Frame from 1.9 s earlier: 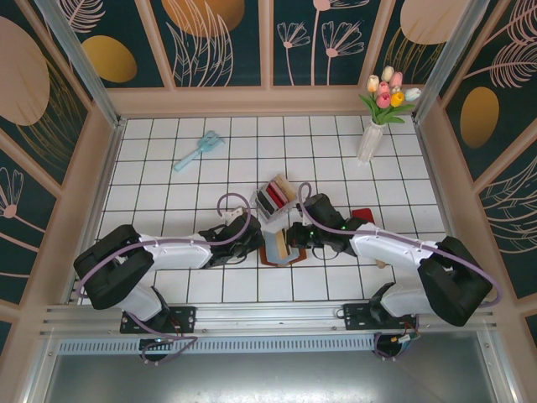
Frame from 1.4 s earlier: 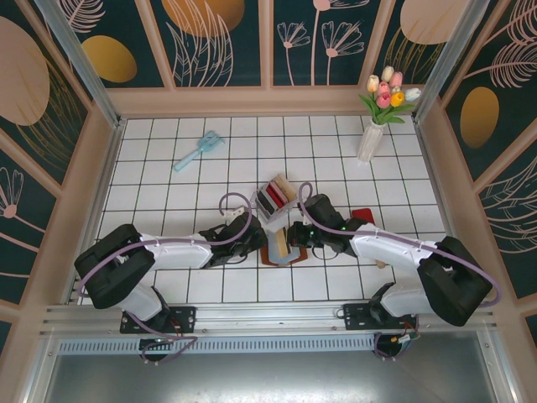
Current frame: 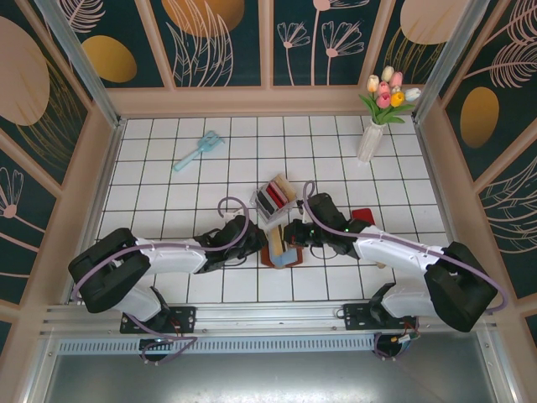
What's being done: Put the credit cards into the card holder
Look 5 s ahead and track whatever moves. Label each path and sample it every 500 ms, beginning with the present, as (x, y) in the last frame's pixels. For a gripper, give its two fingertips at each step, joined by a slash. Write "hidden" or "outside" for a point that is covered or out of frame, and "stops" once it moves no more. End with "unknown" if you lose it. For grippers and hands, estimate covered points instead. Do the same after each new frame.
gold credit card with black stripe: (278, 240) (279, 240) (281, 240) (283, 240) (286, 245) (286, 245) (286, 247) (282, 249) (276, 250) (272, 251) (271, 251)
robot's left gripper: (264, 237)/(264, 236) (257, 240)/(265, 236) (253, 240)/(265, 234) (258, 242)/(260, 241) stops
robot's right gripper: (284, 235)/(284, 235) (284, 239)/(284, 239) (284, 241)/(284, 241) (288, 235)/(288, 235) (292, 241)/(292, 241) (293, 241)/(293, 241) (293, 242)/(293, 242) (290, 248)/(290, 248) (281, 247)/(281, 247) (281, 249)/(285, 250) (277, 251)/(281, 252)

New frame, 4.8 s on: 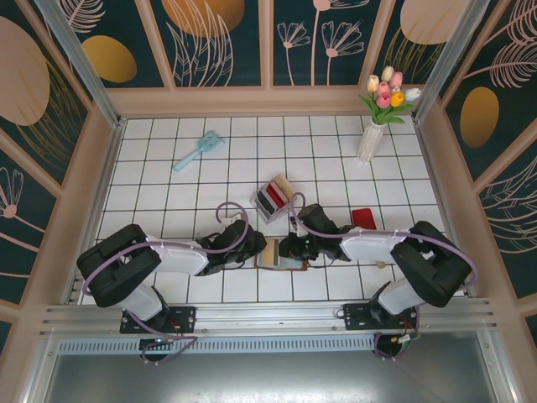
brown leather card holder: (281, 254) (281, 249) (279, 247) (278, 247) (277, 247) (276, 247) (275, 247) (274, 247) stops
robot's left gripper: (259, 243)/(264, 240) (254, 243)/(265, 236) (238, 217)/(253, 206) (246, 208)/(258, 197) (248, 208)/(259, 198) (248, 208)/(259, 198) (248, 208)/(259, 198) (249, 208)/(259, 199) (249, 208)/(259, 199) (248, 208)/(259, 199) (246, 205)/(258, 195)
robot's right gripper: (279, 253)/(281, 253) (280, 230)/(289, 232) (279, 185)/(289, 184) (272, 190)/(281, 186) (272, 193)/(283, 187) (274, 192)/(283, 187) (275, 191)/(282, 187) (277, 189)/(282, 186) (279, 185)/(280, 184) (276, 185)/(276, 184) (278, 177)/(278, 177)

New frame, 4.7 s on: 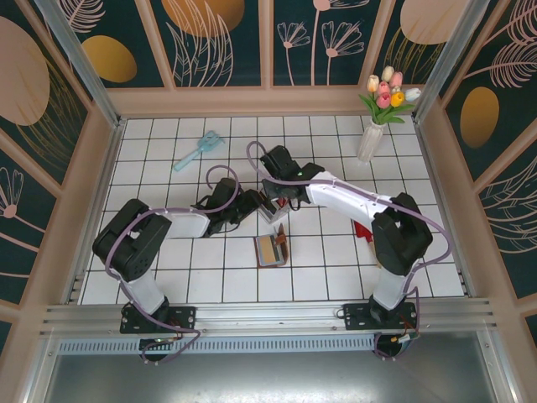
brown leather card holder: (271, 248) (270, 248) (270, 248) (269, 249) (269, 249) (269, 249) (271, 249) (276, 248) (281, 248) (285, 249) (288, 249)
red credit card with black stripe: (275, 196) (275, 190) (274, 184) (274, 179) (275, 179) (239, 198) (216, 216) (228, 219) (251, 227) (282, 238) (284, 241)
robot's left gripper: (247, 209)/(259, 199) (245, 204)/(258, 194) (255, 187)/(265, 175) (266, 182)/(270, 175) (268, 176)/(269, 175) (240, 191)/(240, 190) (205, 216)/(205, 216) (214, 222)/(214, 221) (262, 221)/(262, 220) (279, 233)/(279, 232) (278, 238)/(279, 237)
robot's right gripper: (276, 184)/(276, 184) (280, 177)/(281, 177) (285, 172)/(285, 172) (283, 174)/(283, 174) (285, 175)/(285, 175) (280, 188)/(294, 194) (257, 241)/(285, 234) (279, 235)/(288, 234) (298, 239)/(308, 239) (299, 239)/(308, 240) (306, 243)/(316, 245)

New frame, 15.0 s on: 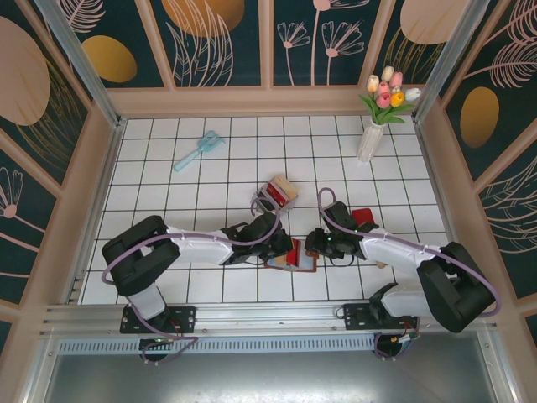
red credit card with black stripe: (292, 252) (295, 254) (296, 254) (296, 255) (296, 255) (300, 256) (303, 258) (303, 256) (302, 256) (307, 257) (307, 256)
robot's left gripper: (289, 246)/(291, 245) (291, 249)/(297, 247) (289, 249)/(297, 248) (293, 250)/(299, 250) (288, 250)/(297, 250) (291, 251)/(300, 250) (296, 253)/(305, 253) (281, 251)/(292, 249) (269, 241)/(281, 238) (260, 247)/(271, 244) (261, 244)/(272, 241)
robot's right gripper: (308, 246)/(317, 249) (309, 246)/(317, 249) (309, 246)/(317, 249) (309, 246)/(317, 249) (309, 245)/(318, 248) (309, 246)/(317, 249) (310, 246)/(318, 249) (312, 244)/(320, 247) (301, 238)/(303, 238) (294, 252)/(297, 252) (294, 243)/(299, 244)

